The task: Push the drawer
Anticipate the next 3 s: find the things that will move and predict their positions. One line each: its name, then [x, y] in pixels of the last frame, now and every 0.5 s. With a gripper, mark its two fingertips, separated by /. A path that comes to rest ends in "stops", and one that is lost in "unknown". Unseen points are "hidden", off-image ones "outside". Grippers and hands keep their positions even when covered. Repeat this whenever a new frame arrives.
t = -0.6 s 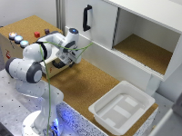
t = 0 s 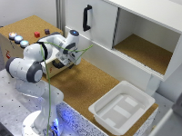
wooden drawer with black handle: [51, 59] [48, 57] [46, 55] [42, 53] [39, 50] [37, 49] [36, 48]
gripper: [70, 61]/[68, 59] [69, 61]/[67, 59] [66, 58]/[64, 57] [61, 55]/[59, 54] [58, 53]/[56, 51] [55, 51]/[53, 50] [55, 51]/[52, 49]

